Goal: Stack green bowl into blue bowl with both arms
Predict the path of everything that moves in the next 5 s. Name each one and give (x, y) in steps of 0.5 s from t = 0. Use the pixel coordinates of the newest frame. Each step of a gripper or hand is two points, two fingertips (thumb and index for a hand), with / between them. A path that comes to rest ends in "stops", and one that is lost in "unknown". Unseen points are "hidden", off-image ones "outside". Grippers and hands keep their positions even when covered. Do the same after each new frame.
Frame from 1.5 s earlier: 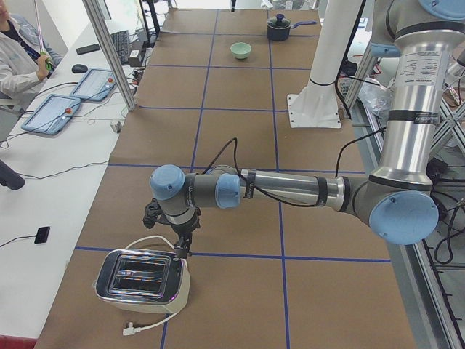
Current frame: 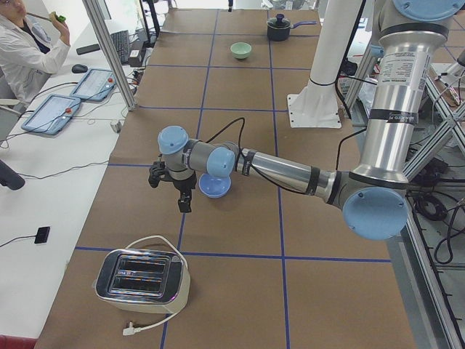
blue bowl: (215, 185) (215, 185) (215, 185) (215, 185) (215, 185) (215, 185) (215, 185) (215, 185) (213, 166) (210, 143) (207, 121)
green-handled stick: (36, 16) (39, 15) (41, 13) (44, 12) (44, 14) (44, 16) (44, 17) (45, 15) stops
person's hand: (56, 17)/(53, 12) (58, 17)/(56, 13) (60, 17)/(58, 13) (62, 17)/(61, 14) (61, 18)/(61, 14) (61, 18)/(60, 14) (62, 19)/(62, 15) (63, 19)/(63, 15) stops
robot's left gripper: (188, 212)/(192, 191) (194, 201)/(199, 181) (202, 203)/(206, 184) (207, 203)/(210, 184) (211, 205)/(213, 189) (214, 204)/(215, 191) (215, 202)/(217, 193) (216, 198)/(216, 197) (216, 190)/(216, 189) (214, 165)/(214, 164) (212, 131)/(212, 130)

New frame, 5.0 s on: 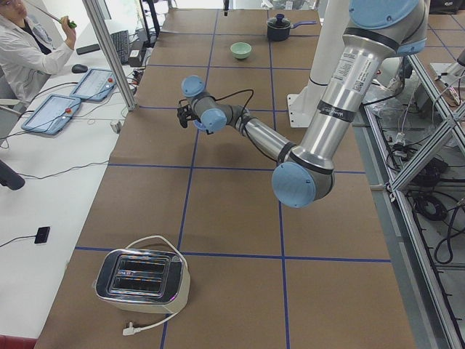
blue bowl: (207, 121) (212, 113) (216, 104) (220, 98) stops
robot's left gripper: (211, 132)/(211, 131) (216, 116)/(216, 115) (220, 108)/(220, 107) (222, 108)/(222, 107) (223, 110)/(222, 106) (218, 111)/(216, 101) (196, 116)/(195, 105) (182, 126)/(182, 115) (180, 128)/(180, 117) stops
robot's right gripper: (226, 16)/(225, 11) (225, 19)/(223, 14) (226, 22)/(224, 17) (227, 25)/(224, 20) (228, 27)/(224, 23) (229, 31)/(226, 27) (234, 36)/(230, 33) (237, 40)/(233, 37) (238, 43)/(235, 41) (239, 45)/(235, 43) (239, 47)/(237, 45)

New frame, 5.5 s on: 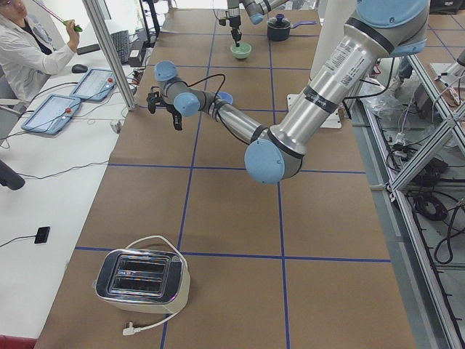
green bowl: (240, 50) (237, 50) (232, 51) (224, 57) (215, 63) (219, 77) (221, 84) (222, 91) (221, 92) stops
robot's left gripper: (180, 130)/(180, 119) (180, 130)/(180, 119) (180, 131)/(179, 120) (178, 132)/(177, 122) (171, 145)/(172, 132) (166, 163)/(170, 147) (164, 178)/(170, 161) (165, 181)/(171, 163) stops
robot's right gripper: (238, 47)/(237, 47) (236, 48)/(236, 47) (230, 48)/(230, 48) (220, 49)/(220, 48) (214, 57)/(214, 57) (218, 73)/(218, 73) (222, 82)/(222, 82) (221, 86)/(221, 86) (220, 88)/(220, 88) stops

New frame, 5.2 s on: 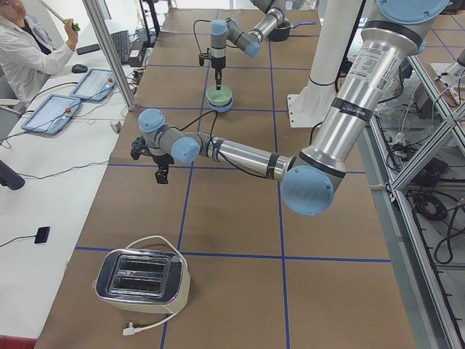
robot's left gripper: (166, 183)/(172, 165) (166, 183)/(172, 165) (166, 183)/(172, 165) (166, 183)/(172, 165) (166, 183)/(172, 165) (166, 183)/(172, 165) (166, 183)/(172, 165) (166, 183)/(172, 165) (166, 183)/(172, 166) (161, 186)/(168, 168) (158, 206)/(167, 186)
robot's right gripper: (218, 90)/(218, 89) (218, 91)/(218, 90) (218, 91)/(218, 90) (219, 91)/(218, 91) (219, 91)/(219, 91) (219, 92)/(219, 91) (219, 93)/(218, 89) (219, 93)/(218, 87) (215, 89)/(213, 83) (210, 81)/(208, 77) (203, 58)/(204, 55)

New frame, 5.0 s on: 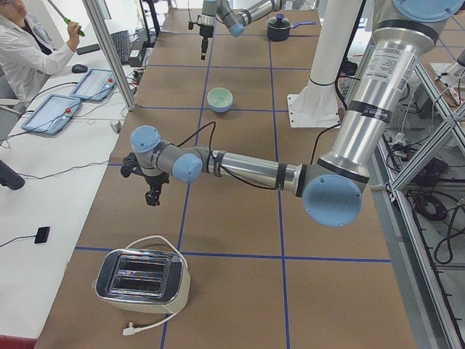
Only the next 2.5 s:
robot's left gripper: (157, 204)/(167, 184) (165, 215)/(173, 193) (169, 230)/(180, 207) (176, 239)/(186, 215) stops
robot's right gripper: (203, 59)/(203, 56) (211, 40)/(212, 35) (224, 23)/(223, 16) (229, 12)/(227, 5) (230, 8)/(229, 2) (231, 8)/(229, 2)

